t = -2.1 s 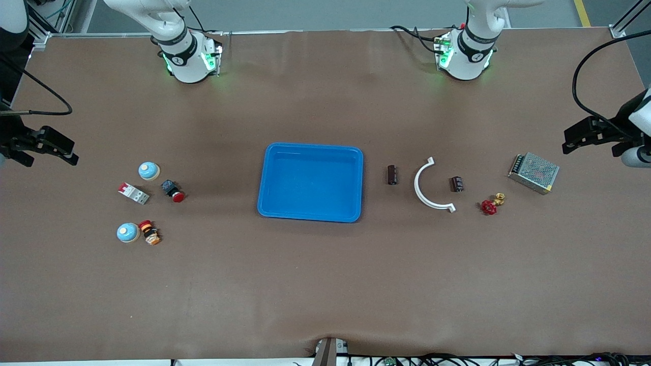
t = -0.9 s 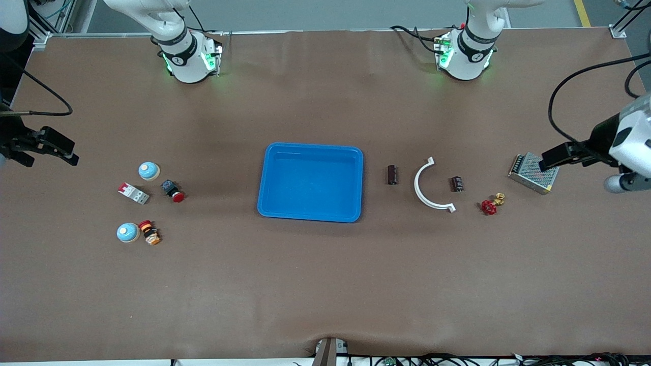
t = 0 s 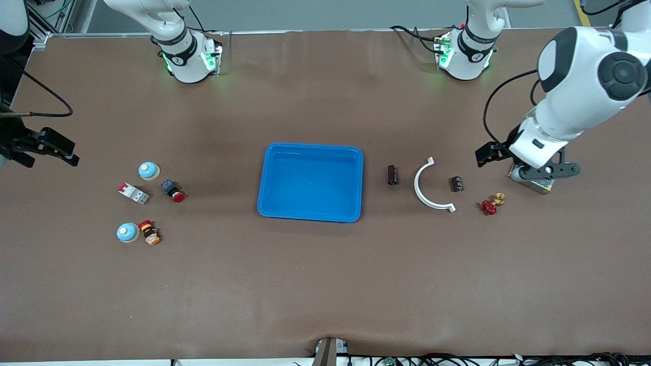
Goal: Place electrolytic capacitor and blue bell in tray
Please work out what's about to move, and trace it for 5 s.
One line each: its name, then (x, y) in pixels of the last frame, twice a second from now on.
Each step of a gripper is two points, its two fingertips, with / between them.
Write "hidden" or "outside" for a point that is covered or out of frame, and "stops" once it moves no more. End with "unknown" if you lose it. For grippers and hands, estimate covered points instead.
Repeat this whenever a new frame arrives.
robot's left gripper: (480, 165)/(513, 162) (444, 166)/(474, 165) (405, 168)/(432, 170) (388, 171)/(413, 174) (385, 179)/(410, 181) (381, 181)/(405, 178) (381, 180)/(405, 177) (381, 178)/(403, 175) (389, 176)/(397, 175) (394, 176)/(401, 173) (375, 176)/(378, 168)
robot's right gripper: (35, 164)/(76, 163) (35, 164)/(76, 163) (35, 164)/(76, 163) (35, 164)/(76, 163) (35, 164)/(76, 163) (39, 166)/(79, 165) (84, 152)/(118, 150) (100, 149)/(132, 146) (90, 151)/(120, 148) (102, 154)/(130, 153) (115, 160)/(142, 160)

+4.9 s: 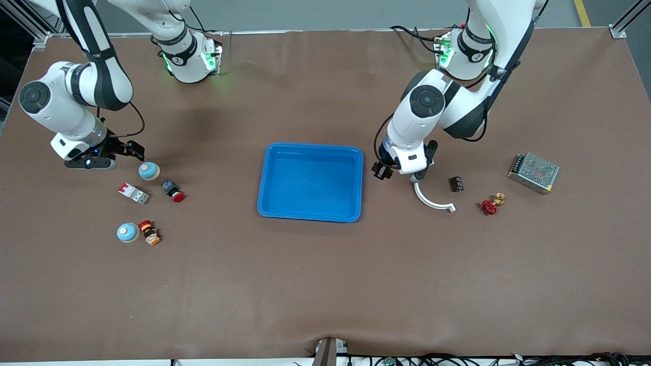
dark cylindrical capacitor: (387, 170) (363, 170) (344, 178) (340, 176) (336, 174) stops
blue bell: (148, 171) (148, 171) (148, 171) (148, 171) (148, 171) (148, 171) (147, 169) (152, 161) (192, 152) (228, 152) (263, 158)
robot's left gripper: (377, 176)/(381, 168) (359, 176)/(360, 168) (341, 185)/(341, 177) (332, 179)/(333, 172) (329, 176)/(331, 169) (330, 178)/(332, 169) (345, 193)/(351, 168) (390, 202)/(405, 178) (422, 222)/(442, 204) (426, 222)/(453, 214) (442, 213)/(469, 207)
robot's right gripper: (114, 159)/(141, 159) (123, 168)/(148, 168) (129, 169)/(154, 169) (131, 168)/(156, 168) (135, 167)/(159, 167) (140, 168)/(157, 168) (140, 169)/(157, 168) (130, 159)/(147, 157) (163, 148)/(184, 150) (241, 137)/(261, 141) (267, 153)/(285, 157)

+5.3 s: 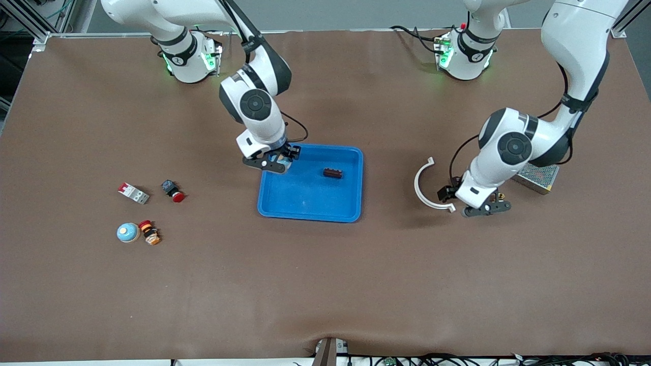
black electrolytic capacitor: (458, 184) (458, 184) (458, 184) (458, 184) (457, 183) (455, 183) (440, 182) (421, 182) (387, 186) (364, 185) (347, 190)
robot's left gripper: (444, 201)/(471, 196) (447, 187)/(474, 187) (452, 186)/(478, 186) (449, 186)/(475, 185) (452, 187)/(465, 186) (451, 188)/(460, 186) (441, 191)/(448, 186) (414, 191)/(417, 184) (382, 194)/(383, 185) (360, 191)/(361, 183) (343, 196)/(344, 187)
robot's right gripper: (274, 154)/(291, 158) (281, 157)/(297, 161) (281, 160)/(297, 164) (281, 161)/(297, 165) (281, 159)/(300, 163) (271, 147)/(298, 152) (214, 154)/(246, 151) (126, 188)/(160, 176) (77, 219)/(111, 201) (79, 240)/(107, 218) (105, 250)/(121, 223)

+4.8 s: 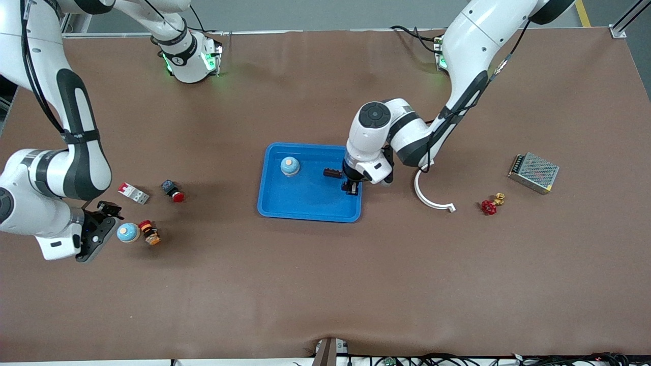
black electrolytic capacitor: (351, 187) (341, 194) (333, 197) (328, 198) (326, 200) (326, 201) (326, 202) (327, 205) stops
blue bell: (128, 233) (128, 233) (128, 233) (128, 233) (128, 233) (125, 233) (121, 234) (141, 215) (175, 195) (228, 188) (276, 182)
robot's left gripper: (349, 193)/(349, 185) (339, 201)/(340, 192) (332, 203)/(333, 194) (329, 206)/(330, 197) (326, 207)/(326, 198) (326, 207)/(326, 199) (327, 209)/(328, 200) (330, 213)/(334, 193) (326, 206)/(331, 182) (369, 220)/(379, 193) (439, 233)/(454, 207)
robot's right gripper: (99, 245)/(119, 219) (108, 252)/(121, 225) (117, 252)/(126, 225) (120, 244)/(128, 218) (125, 243)/(133, 217) (127, 240)/(133, 221) (120, 243)/(126, 225) (114, 225)/(125, 205) (165, 200)/(182, 187) (224, 189)/(245, 185) (269, 180)/(289, 180)

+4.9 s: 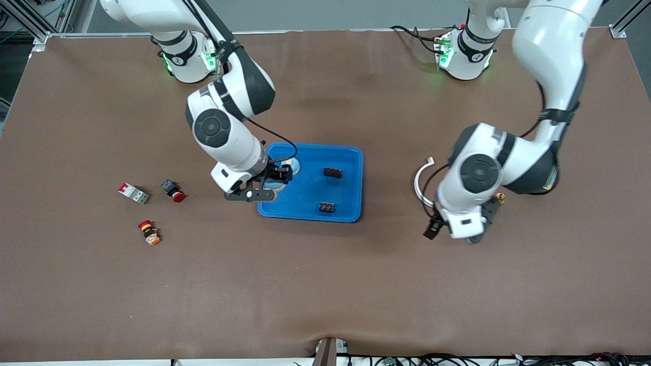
blue bell: (274, 182) (286, 184) (285, 192) stops
robot's left gripper: (430, 231)/(444, 206) (499, 235)/(517, 212) (538, 225)/(568, 213) (560, 212)/(596, 205) (556, 190)/(596, 185) (558, 175)/(599, 171) (562, 152)/(606, 149) (559, 136)/(605, 135) (566, 125)/(612, 126) stops
robot's right gripper: (265, 181)/(286, 180) (278, 180)/(297, 179) (277, 191)/(296, 191) (275, 195)/(294, 193) (276, 195)/(293, 193) (270, 194)/(296, 191) (260, 170)/(289, 165) (215, 141)/(249, 136) (121, 129)/(159, 124) (68, 136)/(107, 137) (49, 149)/(90, 148)

